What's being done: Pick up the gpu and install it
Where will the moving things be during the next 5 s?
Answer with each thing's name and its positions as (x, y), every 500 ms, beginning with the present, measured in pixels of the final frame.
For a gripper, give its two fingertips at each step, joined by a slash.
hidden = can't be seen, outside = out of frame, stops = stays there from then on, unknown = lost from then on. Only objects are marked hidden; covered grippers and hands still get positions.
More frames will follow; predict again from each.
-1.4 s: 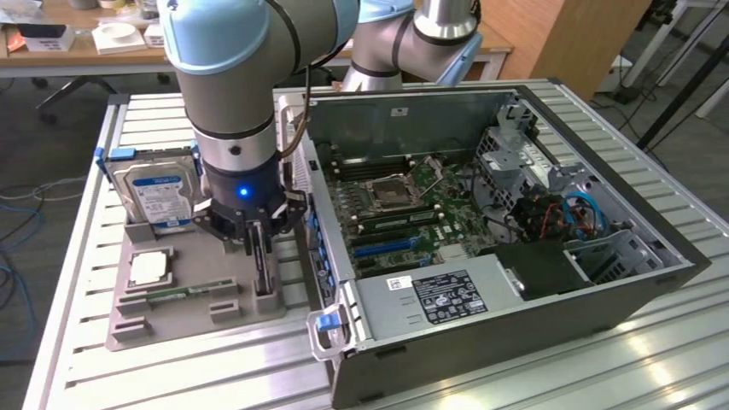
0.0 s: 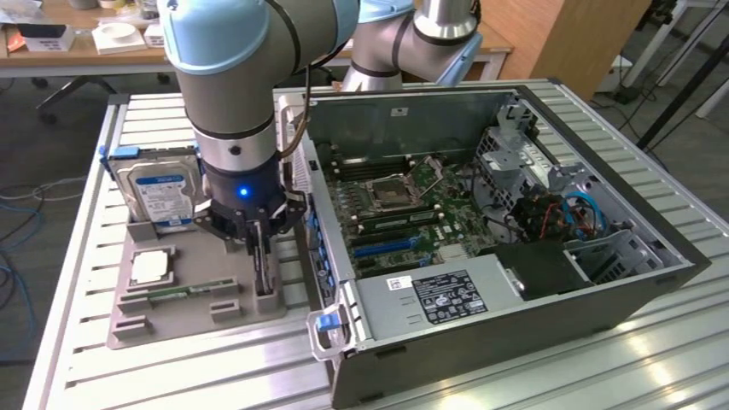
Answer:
graphics card with black fan: (259, 252) (259, 252) (259, 252) (259, 252) (258, 248) (257, 244) (256, 240) (255, 233) (254, 225) (253, 218) (252, 210)
gripper: (269, 251)/(256, 252) (269, 251)/(256, 252) (269, 251)/(256, 252) (269, 250)/(256, 251) (268, 247)/(256, 248) (268, 242)/(255, 244) (267, 237)/(254, 239) (266, 230)/(253, 231) (265, 221)/(251, 223) (263, 212)/(249, 213) (262, 203)/(248, 204)

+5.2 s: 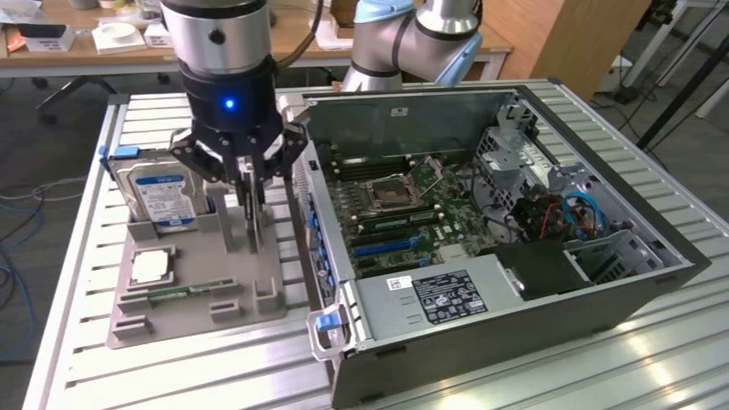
graphics card with black fan: (252, 207) (251, 200) (250, 193) (249, 183) (248, 173) (247, 163) (247, 150) (247, 137) (247, 124) (247, 108) (247, 105)
gripper: (262, 200)/(247, 201) (261, 193)/(246, 195) (260, 186)/(245, 187) (259, 176)/(244, 177) (259, 165)/(243, 166) (258, 152)/(241, 153) (257, 139)/(240, 140) (257, 126)/(239, 127) (257, 113)/(239, 114) (257, 100)/(238, 100) (256, 93)/(238, 94)

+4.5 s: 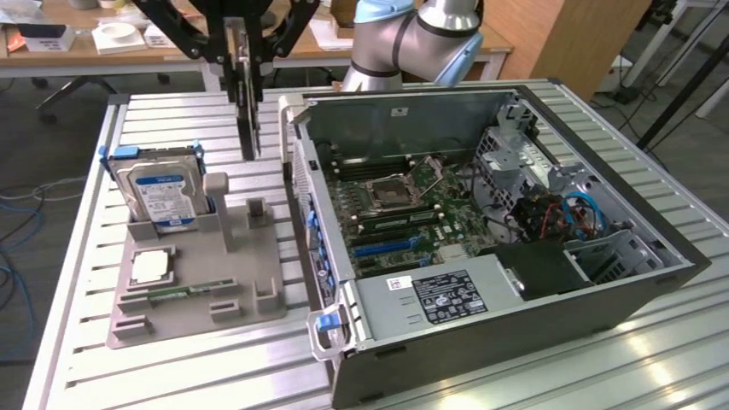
graphics card with black fan: (247, 108) (247, 105) (253, 102) (269, 100) (289, 99) (311, 97) (336, 95) (360, 93) (380, 91) (401, 90) (423, 89)
gripper: (257, 100)/(238, 100) (256, 93)/(238, 94) (259, 93)/(240, 93) (275, 92)/(256, 93) (297, 90)/(280, 91) (321, 89)/(303, 90) (343, 88)/(327, 88) (365, 87)/(349, 87) (386, 85)/(371, 86) (407, 84)/(392, 85) (427, 83)/(412, 83)

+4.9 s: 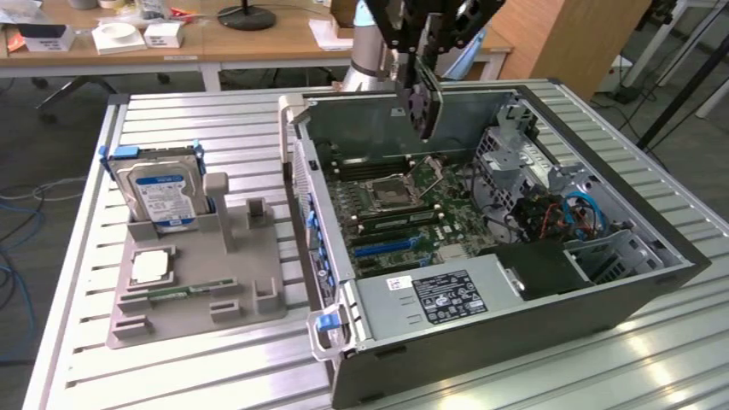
graphics card with black fan: (418, 89) (441, 88) (456, 87) (470, 86) (482, 85) stops
gripper: (423, 83)/(409, 84) (443, 82)/(428, 83) (461, 81)/(447, 81) (477, 80)/(463, 81) (488, 79)/(474, 80) stops

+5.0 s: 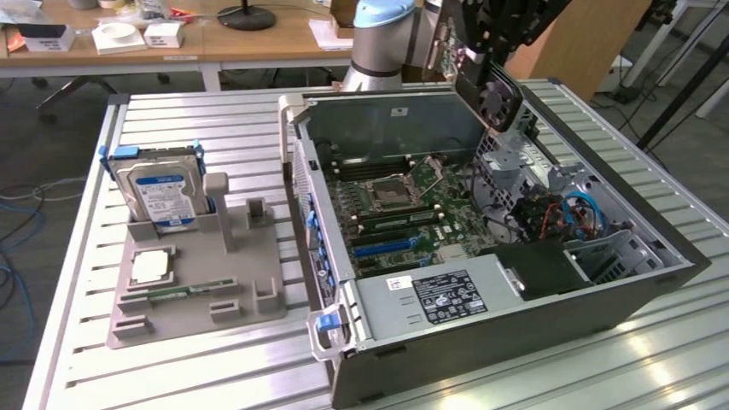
graphics card with black fan: (481, 84) (479, 83) (476, 82) (474, 82) (471, 81) (468, 80) (466, 80) (464, 80) stops

